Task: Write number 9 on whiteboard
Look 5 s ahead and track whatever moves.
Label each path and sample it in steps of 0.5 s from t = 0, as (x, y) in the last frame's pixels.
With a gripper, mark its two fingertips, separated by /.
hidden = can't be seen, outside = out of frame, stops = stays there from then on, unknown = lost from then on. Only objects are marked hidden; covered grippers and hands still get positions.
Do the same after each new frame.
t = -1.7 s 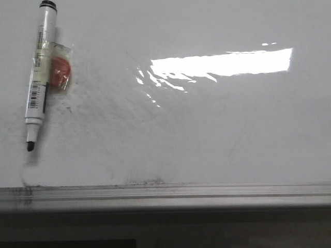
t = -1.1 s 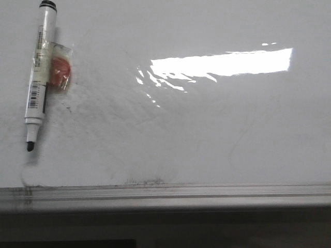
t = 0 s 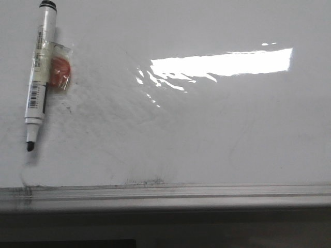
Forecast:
white marker with taped red magnet: (44, 72) (44, 72) (44, 72) (44, 72) (44, 72) (44, 72) (44, 72) (44, 72) (49, 73) (67, 76) (59, 75)
left gripper: outside outside outside outside outside outside outside (45, 97)/(34, 98) (55, 98)/(46, 102) (68, 103)/(58, 104) (54, 110)/(41, 97)

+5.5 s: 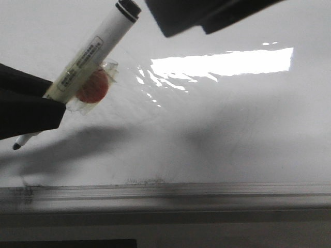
white marker with taped red magnet: (79, 75) (79, 76) (86, 70) (128, 41) (174, 10) (179, 34) (183, 59) (146, 69) (83, 70) (64, 43) (31, 57)
left gripper: (62, 116)/(51, 94) (64, 116)/(52, 94) (59, 109)/(48, 88) (53, 104)/(43, 84) outside outside outside outside (85, 134)/(57, 96) (80, 100)/(68, 91) (52, 97)/(40, 101)
right gripper: (158, 23)/(200, 22) (81, 58)/(133, 51) (82, 44)/(112, 43) (90, 43)/(116, 42) outside outside (188, 37)/(209, 39) (147, 29)/(175, 34) (79, 14)/(118, 25) (58, 0)/(127, 14) (74, 0)/(139, 17)

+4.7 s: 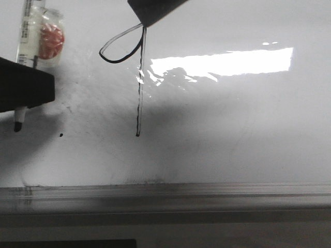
white marker with taped red magnet: (32, 47) (29, 63) (36, 73) stops
left gripper: (54, 88)/(41, 92) (50, 103)/(39, 107) (63, 82)/(34, 101) outside outside outside outside outside outside outside outside
right gripper: (72, 0)/(139, 17) (75, 0)/(140, 17) (83, 0)/(136, 0) outside outside outside outside outside outside outside outside

